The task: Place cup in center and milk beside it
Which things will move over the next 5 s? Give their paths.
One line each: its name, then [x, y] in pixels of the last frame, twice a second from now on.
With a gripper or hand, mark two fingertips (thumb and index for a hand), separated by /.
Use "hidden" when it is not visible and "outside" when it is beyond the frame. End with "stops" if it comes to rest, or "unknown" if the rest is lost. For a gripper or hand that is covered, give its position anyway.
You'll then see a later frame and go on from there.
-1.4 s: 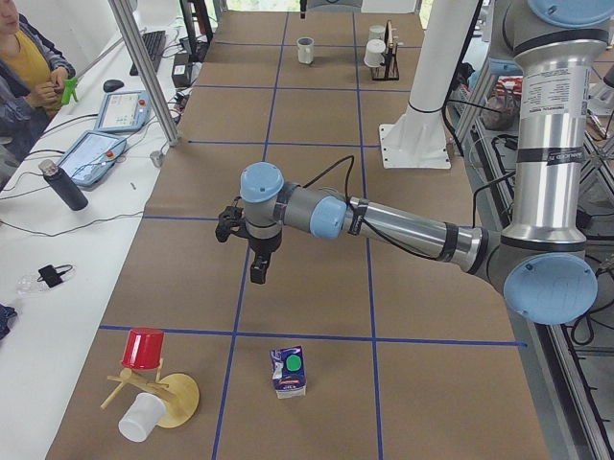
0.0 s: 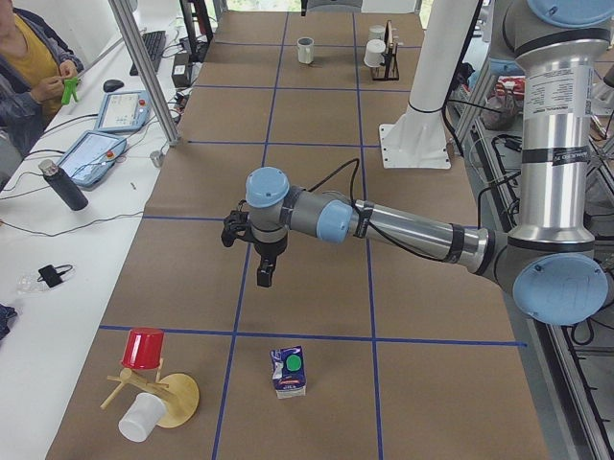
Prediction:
white cup: [305, 51] [305, 51] [305, 51] [305, 51] [305, 51] [304, 52] [299, 60] [286, 77] [269, 106] [263, 127] [268, 134]
right gripper: [303, 16]/[304, 12] [304, 22]/[305, 18] [305, 28]/[305, 24] [306, 34]/[306, 30] [305, 38]/[305, 34] [303, 41]/[303, 37] [297, 51]/[297, 47] [285, 68]/[285, 65] [268, 97]/[268, 92] [262, 117]/[262, 112] [266, 124]/[266, 120]
hand on the left: [60, 79]/[65, 83] [58, 79]/[62, 83] [55, 79]/[60, 83] [52, 79]/[57, 83] [40, 93]/[44, 97] [27, 107]/[31, 110] [28, 105]/[33, 109] [45, 85]/[52, 89] [58, 79]/[65, 83] [66, 77]/[72, 80] [65, 77]/[72, 79]
hand on the right: [62, 70]/[66, 77] [59, 72]/[63, 78] [55, 73]/[60, 79] [51, 75]/[57, 80] [48, 81]/[55, 86] [46, 88]/[53, 93] [45, 87]/[52, 92] [48, 79]/[53, 83] [61, 76]/[66, 80] [70, 76]/[77, 81] [71, 75]/[78, 82]

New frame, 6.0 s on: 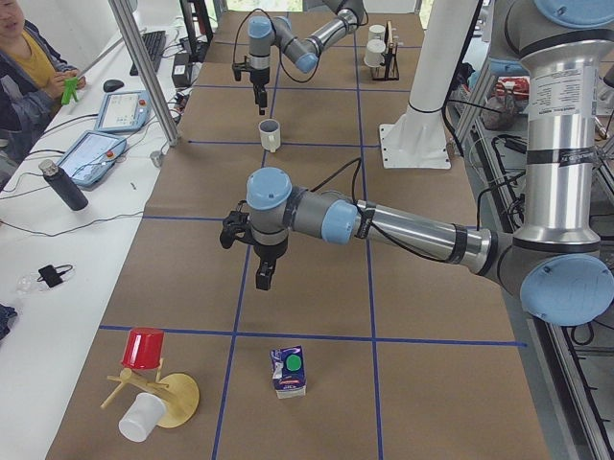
blue milk carton with green cap: [289, 372] [289, 372] [289, 372] [289, 372] [289, 372] [289, 372] [289, 372] [286, 365] [279, 345] [271, 283] [262, 203]
left gripper: [263, 288]/[266, 277] [269, 325]/[271, 312] [275, 361]/[277, 347] [280, 389]/[281, 374] [281, 389]/[282, 375] [283, 389]/[284, 375] [284, 390]/[285, 376] [282, 380]/[283, 367] [273, 352]/[274, 341] [263, 281]/[264, 273] [253, 193]/[254, 188]
right gripper: [262, 115]/[262, 108] [265, 105]/[266, 99] [269, 95]/[270, 89] [272, 87]/[273, 82] [273, 88]/[274, 83] [273, 89]/[274, 83] [274, 90]/[275, 84] [274, 90]/[275, 84] [274, 90]/[275, 84] [278, 77]/[279, 72] [282, 59]/[283, 54]

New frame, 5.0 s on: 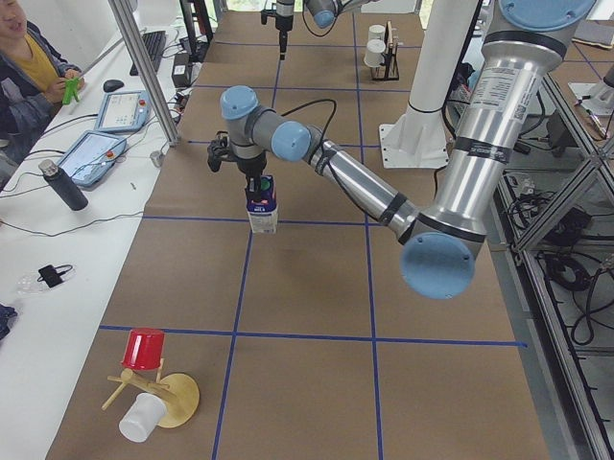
blue milk carton with green cap: [262, 204] [267, 169] [268, 146] [265, 146] [261, 146] stops
left gripper: [253, 195]/[254, 189] [259, 158]/[260, 152] [262, 134]/[263, 129] [259, 135]/[260, 130] [256, 136]/[257, 131] [252, 148]/[254, 143] [246, 169]/[249, 162] [241, 189]/[245, 182] [249, 229]/[253, 220] [261, 274]/[264, 262] [264, 284]/[266, 272]
right gripper: [282, 59]/[283, 55] [288, 50]/[289, 45] [292, 44]/[293, 39] [292, 43]/[293, 38] [292, 42]/[293, 37] [292, 40]/[293, 36] [292, 39]/[293, 34] [292, 38]/[293, 33] [294, 30]/[295, 25] [296, 20]/[297, 17] [297, 20]/[298, 16]

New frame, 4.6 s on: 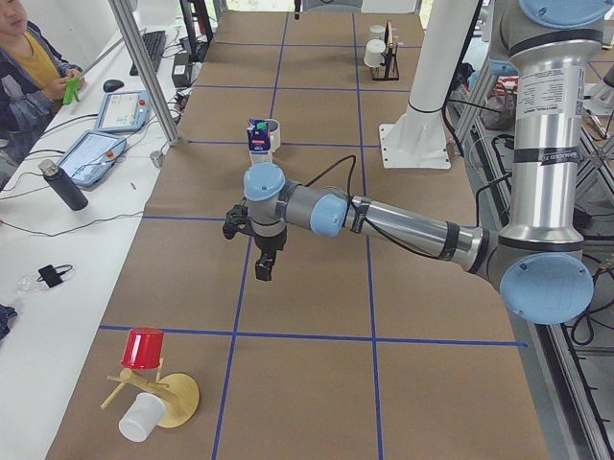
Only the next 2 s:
left gripper: [263, 280]/[266, 268] [264, 284]/[267, 273] [264, 289]/[267, 278] stops
hand on the left: [64, 79]/[71, 81] [57, 74]/[64, 76] [49, 69]/[56, 71] [39, 69]/[47, 71] [32, 72]/[39, 74]

